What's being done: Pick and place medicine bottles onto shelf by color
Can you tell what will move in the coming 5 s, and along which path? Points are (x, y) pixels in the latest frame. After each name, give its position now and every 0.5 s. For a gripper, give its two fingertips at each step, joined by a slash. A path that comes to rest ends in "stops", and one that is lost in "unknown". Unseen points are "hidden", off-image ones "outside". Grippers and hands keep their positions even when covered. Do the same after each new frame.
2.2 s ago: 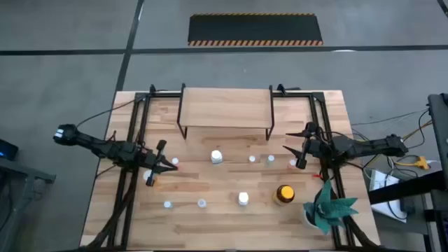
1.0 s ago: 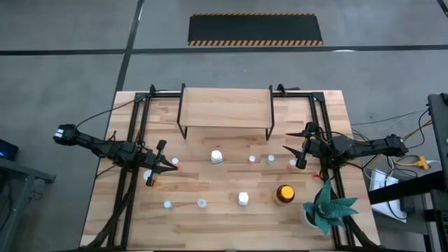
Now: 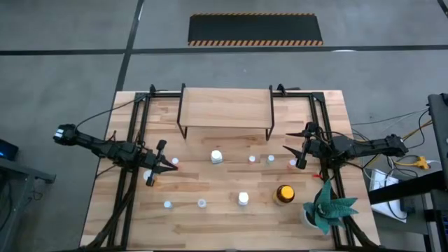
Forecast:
robot's left gripper: (178, 170)/(178, 170) (178, 170)/(178, 170) (162, 153)/(162, 153) (157, 150)/(157, 150) (158, 135)/(158, 135) (162, 131)/(162, 131) (198, 140)/(198, 140) (220, 157)/(220, 157) (220, 156)/(222, 164) (217, 149)/(220, 159) (217, 149)/(219, 159)

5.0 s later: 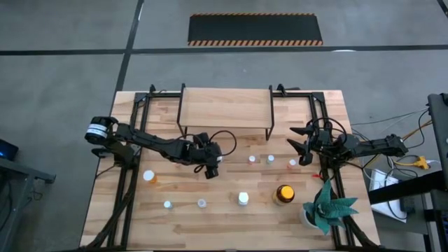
large white medicine bottle: (217, 157) (217, 157) (215, 149) (209, 128) (203, 108) (201, 100) stops
robot's left gripper: (217, 149)/(219, 159) (215, 152)/(217, 159) (218, 156)/(220, 164) (209, 107)/(209, 116) (199, 93)/(200, 100) (199, 94)/(200, 101) (198, 92)/(200, 102) (199, 91)/(201, 102) (203, 113)/(203, 113) (197, 104)/(197, 105) (204, 112)/(204, 113)

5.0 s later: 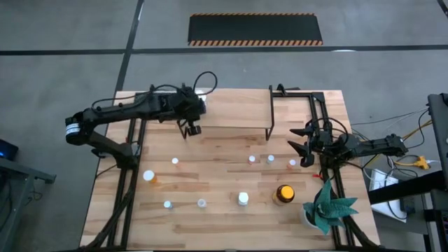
robot's left gripper: (204, 112)/(204, 113) (226, 150)/(226, 151) (220, 135)/(220, 136) (210, 133)/(210, 134) stops
robot's right gripper: (285, 142)/(286, 132) (285, 142)/(286, 131) (269, 146)/(270, 134) (256, 153)/(257, 142) (254, 159)/(254, 149) (252, 163)/(252, 153) (250, 166)/(250, 155) (250, 167)/(249, 155) (250, 164)/(250, 158) (250, 167)/(249, 163) (245, 147)/(245, 142)

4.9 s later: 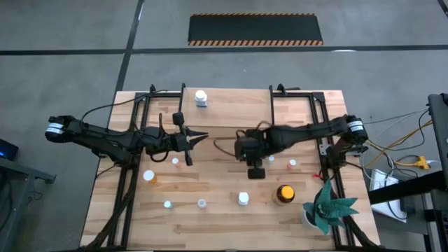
robot's left gripper: (208, 133)/(208, 134) (208, 133)/(208, 134) (208, 133)/(208, 134) (208, 133)/(208, 134) (208, 133)/(208, 134) (208, 133)/(208, 134) (208, 133)/(208, 134) (208, 133)/(209, 134) (209, 134)/(209, 135) (213, 151)/(213, 152) (214, 161)/(214, 162)
robot's right gripper: (246, 158)/(246, 154) (248, 101)/(249, 97) (245, 94)/(247, 90) (246, 92)/(248, 88) (245, 93)/(247, 89) (245, 94)/(247, 89) (244, 90)/(247, 83) (240, 117)/(242, 110) (243, 161)/(242, 152) (259, 160)/(258, 151) (263, 160)/(262, 151)

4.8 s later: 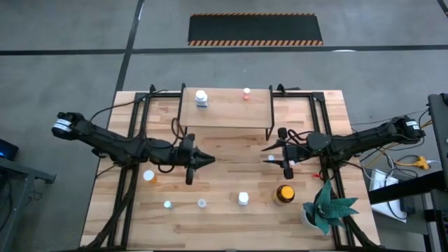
small white medicine bottle: (202, 204) (202, 204) hidden hidden hidden hidden hidden hidden hidden (230, 115) hidden
robot's left gripper: (215, 159)/(215, 159) (213, 174)/(213, 174) (208, 201)/(209, 206) (201, 196)/(202, 209) (204, 196)/(205, 209) (205, 201)/(206, 206) (209, 194)/(209, 200) (219, 153)/(219, 159) (222, 121)/(222, 126) (229, 110)/(229, 115) (224, 103)/(224, 108)

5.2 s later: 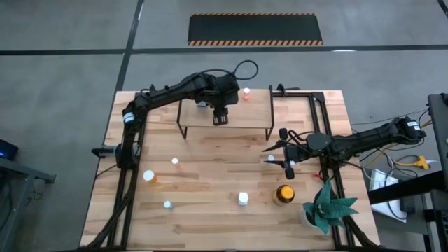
robot's left gripper: (224, 102)/(225, 109) (225, 101)/(226, 109) (228, 135)/(228, 144) (207, 162)/(208, 170) (171, 162)/(177, 167) (174, 158)/(180, 162) (172, 158)/(178, 162) (174, 159)/(177, 161) (195, 160)/(198, 163) (202, 120)/(204, 123) (191, 109)/(194, 112)

